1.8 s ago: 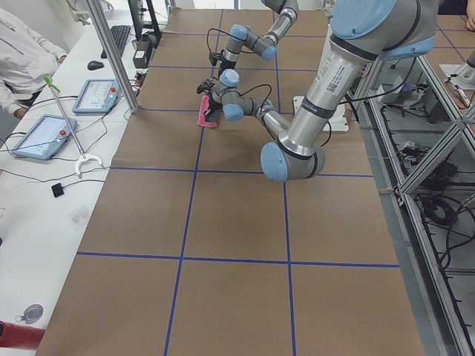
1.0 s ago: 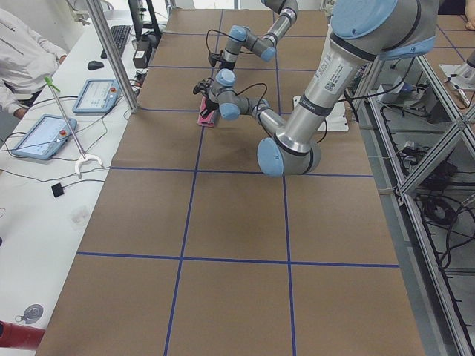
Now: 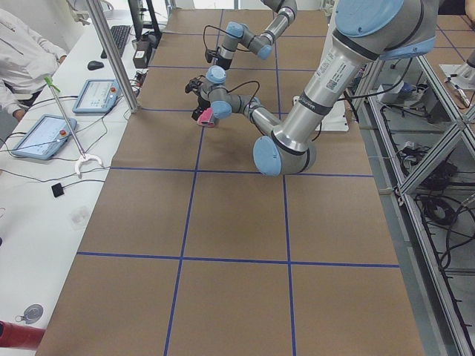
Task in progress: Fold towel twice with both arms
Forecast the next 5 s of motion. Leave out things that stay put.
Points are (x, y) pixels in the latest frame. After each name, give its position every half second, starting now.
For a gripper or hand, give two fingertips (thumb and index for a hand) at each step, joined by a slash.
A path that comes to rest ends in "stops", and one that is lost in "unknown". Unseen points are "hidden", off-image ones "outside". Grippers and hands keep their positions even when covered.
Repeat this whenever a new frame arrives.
robot's left gripper: (196, 120)/(204, 110) (199, 121)/(205, 108) (200, 123)/(202, 109) (202, 122)/(203, 108) (202, 123)/(203, 109) (205, 122)/(205, 110) (207, 121)/(207, 111) (209, 121)/(209, 110) (208, 119)/(208, 108) (205, 117)/(204, 105) (200, 116)/(199, 104)
robot's right gripper: (217, 91)/(214, 85) (218, 91)/(217, 84) (218, 89)/(217, 82) (217, 84)/(216, 78) stops

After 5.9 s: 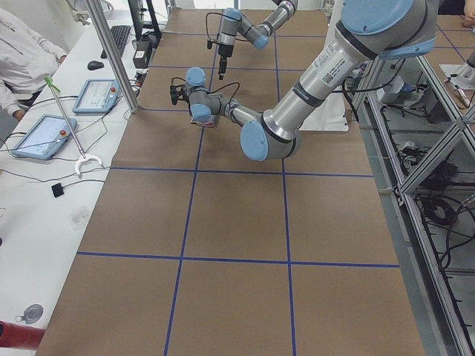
hand on the left: (24, 113)/(22, 119) (24, 113)/(22, 119) (24, 113)/(22, 119) (24, 113)/(22, 119) (24, 113)/(22, 119) (23, 115)/(21, 121) (20, 118)/(18, 125) (17, 121)/(15, 128) (17, 121)/(15, 128) (19, 119)/(16, 126) (21, 117)/(18, 124)
hand on the right: (61, 59)/(64, 59) (61, 59)/(64, 59) (61, 59)/(64, 59) (61, 59)/(64, 59) (61, 59)/(64, 59) (55, 52)/(57, 51) (38, 31)/(40, 29) (22, 11)/(23, 8) (16, 4)/(16, 0) stops
robot's left gripper: (191, 114)/(190, 103) (193, 113)/(193, 101) (200, 120)/(200, 104) (206, 126)/(207, 111) (212, 122)/(212, 109) (214, 127)/(214, 115) (215, 128)/(215, 117) (215, 126)/(215, 119) (215, 125)/(215, 120) (215, 120)/(215, 120) (220, 111)/(220, 111)

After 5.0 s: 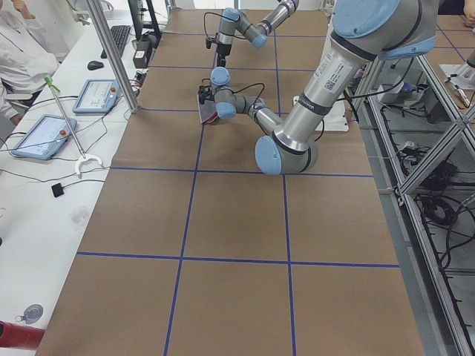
pink and grey towel: (209, 108) (216, 107) (222, 105) (229, 103) (231, 102) (233, 102) stops
robot's left gripper: (221, 111)/(221, 110) (232, 104)/(232, 104) (242, 101)/(242, 101) (252, 97)/(252, 97) (254, 92)/(254, 91) (252, 93)/(253, 87) (250, 89)/(250, 74) (246, 97)/(246, 82) (241, 107)/(240, 92) (240, 113)/(241, 98) (241, 113)/(241, 98)
robot's right gripper: (220, 78)/(218, 72) (220, 78)/(218, 72) (220, 78)/(218, 72) (219, 78)/(218, 72) (219, 78)/(218, 72) (219, 78)/(218, 72) (221, 77)/(220, 71) (231, 81)/(233, 75) (245, 80)/(248, 74) (255, 86)/(258, 80) (258, 92)/(260, 87)

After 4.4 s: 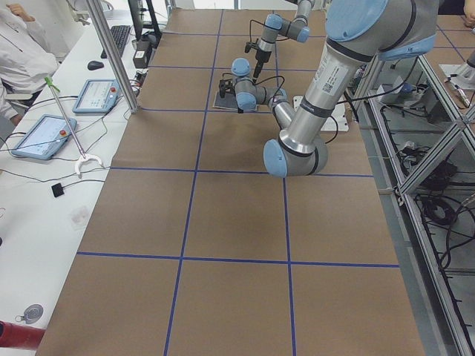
robot's right gripper: (254, 84)/(256, 78) (258, 89)/(260, 85) (258, 95)/(260, 90) (259, 96)/(261, 92) (258, 96)/(259, 92) (256, 95)/(259, 91) (254, 94)/(259, 92) (254, 95)/(259, 93) (255, 95)/(259, 94) (257, 94)/(257, 94) (255, 93)/(255, 93)

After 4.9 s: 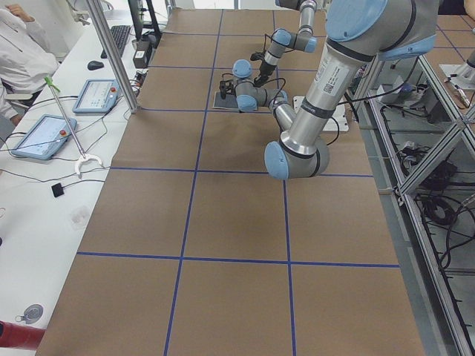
robot's left gripper: (241, 111)/(240, 96) (241, 109)/(236, 93) (239, 108)/(230, 94) (239, 108)/(226, 96) (241, 107)/(228, 97) (245, 107)/(231, 99) (245, 106)/(231, 98) (246, 104)/(231, 97) (246, 104)/(231, 98) (247, 101)/(232, 96) (250, 101)/(234, 97)
robot's right gripper: (255, 93)/(255, 93) (252, 92)/(252, 92) (249, 91)/(249, 91) (246, 89)/(246, 89) (243, 88)/(243, 87) (241, 87)/(241, 87) (240, 88)/(240, 88) (240, 88)/(240, 88) (239, 87)/(239, 87) (238, 86)/(238, 86) (235, 85)/(235, 85)

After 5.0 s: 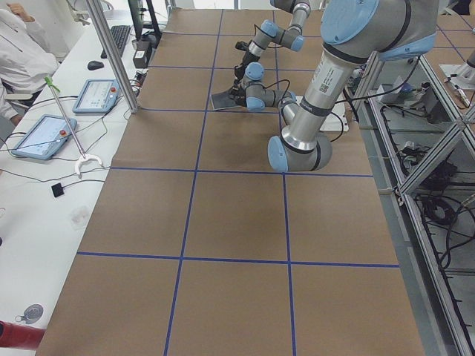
pink and grey towel: (230, 99) (230, 99) (230, 99) (229, 99) (229, 99) (227, 99) (225, 99) (222, 99) stops
robot's left gripper: (250, 101)/(235, 97) (249, 102)/(235, 98) (246, 102)/(239, 100) (242, 99)/(242, 99) (240, 95)/(240, 95) (237, 95)/(236, 95) (231, 95)/(231, 95) (224, 96)/(224, 96) (222, 96)/(222, 96) (218, 97)/(218, 97) (214, 99)/(214, 99)
robot's right gripper: (235, 85)/(235, 85) (235, 84)/(235, 84) (235, 84)/(235, 84) (236, 85)/(236, 85) (241, 88)/(241, 88) (243, 88)/(243, 88) (239, 86)/(240, 86) (234, 83)/(235, 83) (231, 83)/(231, 83) (226, 83)/(226, 83) (220, 86)/(220, 86)

